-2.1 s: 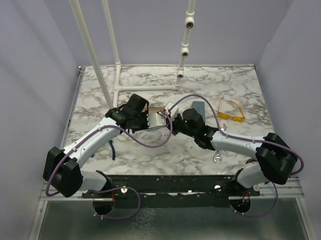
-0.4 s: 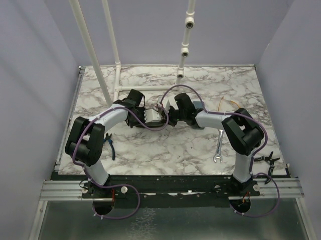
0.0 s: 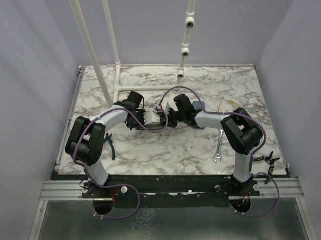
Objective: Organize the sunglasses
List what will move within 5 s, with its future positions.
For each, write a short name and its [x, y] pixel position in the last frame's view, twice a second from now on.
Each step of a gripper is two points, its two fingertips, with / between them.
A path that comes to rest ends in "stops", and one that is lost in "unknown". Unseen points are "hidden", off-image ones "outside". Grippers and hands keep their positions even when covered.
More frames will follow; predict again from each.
robot's left gripper: [139, 126]/[139, 127] [138, 124]/[139, 129] [142, 126]/[142, 131] [143, 126]/[142, 132] [143, 126]/[142, 133] [143, 124]/[141, 132] [141, 123]/[140, 133] [141, 122]/[141, 133] [143, 121]/[142, 133] [144, 116]/[146, 127] [143, 107]/[149, 122]
robot's right gripper: [161, 124]/[161, 124] [160, 127]/[161, 124] [162, 130]/[163, 124] [161, 123]/[163, 117] [162, 119]/[166, 109] [159, 118]/[161, 112] [161, 118]/[163, 113] [162, 120]/[165, 112] [162, 118]/[165, 110] [171, 106]/[177, 100] [238, 97]/[249, 101]

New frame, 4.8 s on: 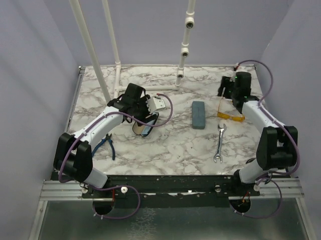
orange sunglasses: [231, 112] [230, 112] [228, 108] [221, 99] [211, 87] [185, 82] [166, 83] [162, 89] [159, 95] [159, 99] [159, 100]
robot's left gripper: [144, 110]/[148, 121] [142, 107]/[148, 123] [143, 111]/[148, 127] [147, 102]/[152, 120] [146, 95]/[152, 122] [157, 85]/[162, 111] [159, 99]/[160, 110] [160, 104]/[160, 104] [158, 113]/[158, 113] [158, 118]/[158, 118] [157, 118]/[157, 118]
robot's right gripper: [218, 90]/[229, 92] [235, 105]/[246, 107] [239, 112]/[239, 112] [237, 85]/[237, 85] [211, 71]/[211, 71] [175, 77]/[175, 77] [164, 78]/[164, 78] [158, 81]/[158, 80] [163, 97]/[170, 83] [165, 80]/[167, 78] [153, 106]/[152, 105]

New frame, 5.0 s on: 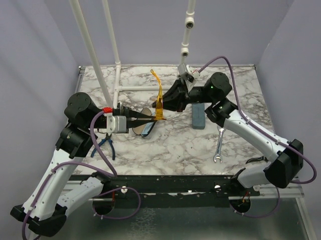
orange sunglasses: [159, 100] [155, 107] [151, 113] [146, 118] [141, 124] [144, 116] [147, 110] [150, 111] [151, 112] stops
robot's left gripper: [157, 118]/[157, 118] [157, 118]/[157, 118] [150, 124]/[150, 124] [144, 128]/[144, 128] [142, 131]/[142, 131] [145, 121]/[145, 121] [149, 112]/[149, 112] [151, 114]/[151, 114] [152, 114]/[152, 114] [152, 114]/[152, 114] [150, 110]/[152, 116]
robot's right gripper: [153, 106]/[152, 105] [166, 113]/[166, 111] [170, 105]/[170, 104] [142, 109]/[142, 108] [132, 112]/[132, 112] [152, 100]/[152, 96] [164, 124]/[165, 101] [152, 119]/[150, 98] [151, 117]/[148, 108] [150, 117]/[149, 112] [153, 117]/[152, 114]

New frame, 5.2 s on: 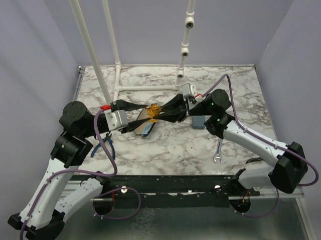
orange sunglasses: [154, 112] [157, 105] [169, 102] [175, 104] [176, 107] [175, 108] [170, 116] [165, 125] [166, 131] [164, 142] [163, 148]
black glasses case with tan lining: [145, 123] [145, 123] [145, 123] [145, 123] [145, 123] [145, 123] [150, 128] [155, 133] [151, 136] [158, 146] [162, 146]
light blue cloth: [150, 125] [150, 125] [150, 125] [150, 125] [150, 125] [150, 125] [154, 130] [157, 137] [152, 139] [158, 149] hidden
robot's left gripper: [148, 106]/[151, 117] [138, 98]/[148, 115] [136, 114]/[146, 122] [130, 120]/[138, 126] [132, 123]/[137, 127] [133, 124]/[136, 126] [134, 125]/[134, 125] [145, 127]/[145, 127] [143, 125]/[143, 125] [151, 133]/[151, 133] [154, 136]/[154, 136]
robot's right gripper: [153, 116]/[152, 112] [158, 107]/[158, 104] [169, 105]/[170, 102] [177, 107]/[178, 104] [177, 110]/[178, 108] [176, 111]/[177, 108] [176, 113]/[177, 111] [171, 128]/[171, 125] [183, 133]/[183, 131] [181, 139]/[182, 136] [178, 147]/[177, 144]

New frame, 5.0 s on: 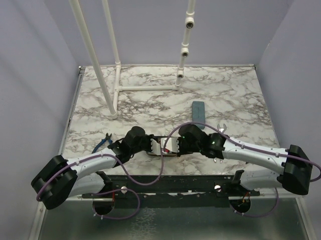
orange sunglasses: [163, 148] [163, 150] [164, 151] [164, 152] [163, 152] [162, 154] [161, 154] [160, 155] stops
black glasses case with tan lining: [162, 146] [163, 146] [164, 148] [164, 149] [163, 150] [162, 152] [161, 151] [161, 152] [161, 152] [160, 152] [159, 152]
robot's left gripper: [154, 136]/[154, 136] [157, 136]/[157, 136] [157, 138]/[157, 138] [156, 139]/[156, 139] [154, 139]/[154, 140] [147, 140]/[149, 152] [144, 127]/[149, 140] [152, 132]/[154, 143] [154, 138]/[154, 144] [154, 142]/[154, 142] [152, 141]/[152, 141]
robot's right gripper: [178, 147]/[178, 144] [179, 151]/[179, 148] [172, 154]/[171, 152] [169, 155]/[169, 153] [168, 156]/[168, 153] [166, 156]/[166, 154] [163, 156]/[164, 154] [163, 157]/[163, 155] [163, 158]/[164, 155] [164, 159]/[164, 156] [163, 160]/[163, 158]

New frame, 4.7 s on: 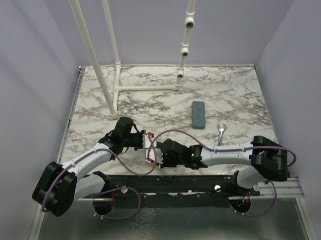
robot's right gripper: [163, 160]/[163, 158] [162, 160]/[162, 158] [163, 160]/[164, 158] [163, 150]/[164, 147] [161, 152]/[162, 150] [159, 156]/[160, 154] [157, 157]/[158, 154] [156, 156]/[158, 152] [157, 157]/[161, 150] [159, 152]/[161, 148] [158, 151]/[162, 145]

